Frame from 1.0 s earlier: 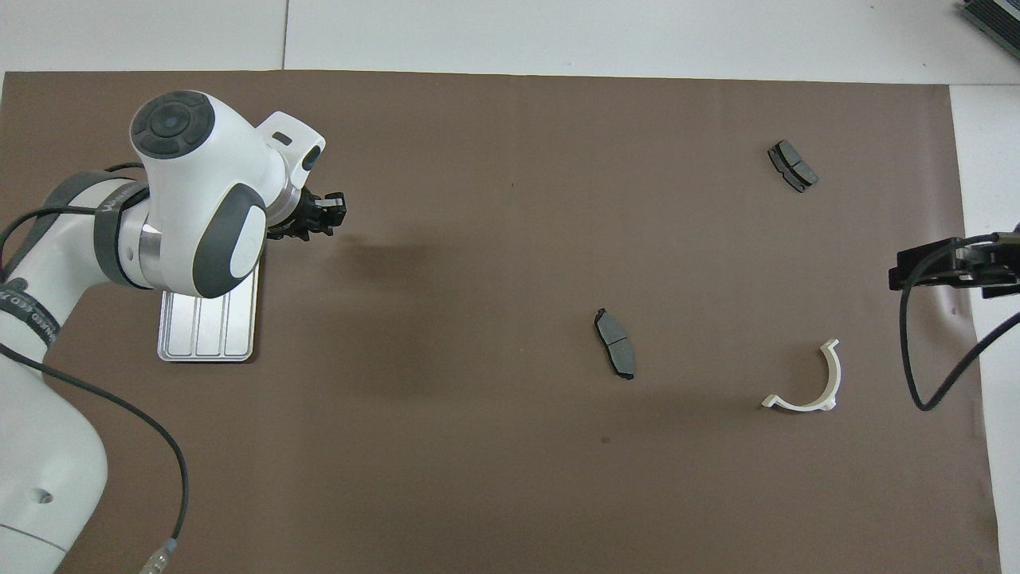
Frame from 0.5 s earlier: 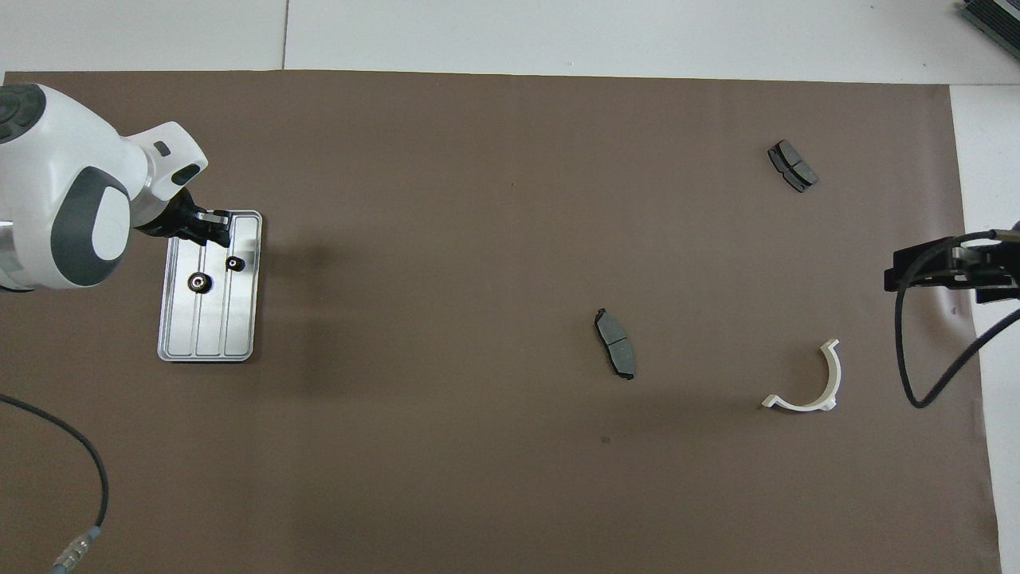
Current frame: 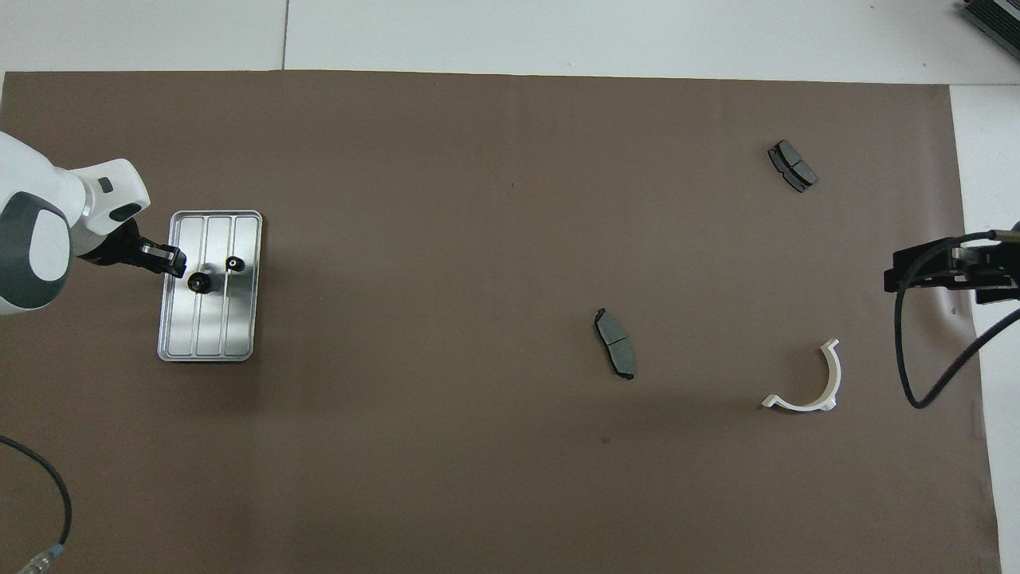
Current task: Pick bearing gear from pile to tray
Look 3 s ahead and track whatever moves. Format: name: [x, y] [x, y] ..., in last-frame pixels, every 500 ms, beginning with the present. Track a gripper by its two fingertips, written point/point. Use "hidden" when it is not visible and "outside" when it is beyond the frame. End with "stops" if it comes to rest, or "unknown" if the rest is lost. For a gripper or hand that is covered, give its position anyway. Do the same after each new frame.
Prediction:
black bearing gear: [177, 262] [190, 298] [215, 317] [229, 320] stops
robot's left gripper: [176, 268]/[157, 264] [185, 309]/[166, 305] [218, 322]/[199, 319] [225, 310]/[184, 304] [177, 265]/[126, 259] [107, 254]/[24, 243] [97, 249]/[9, 237]

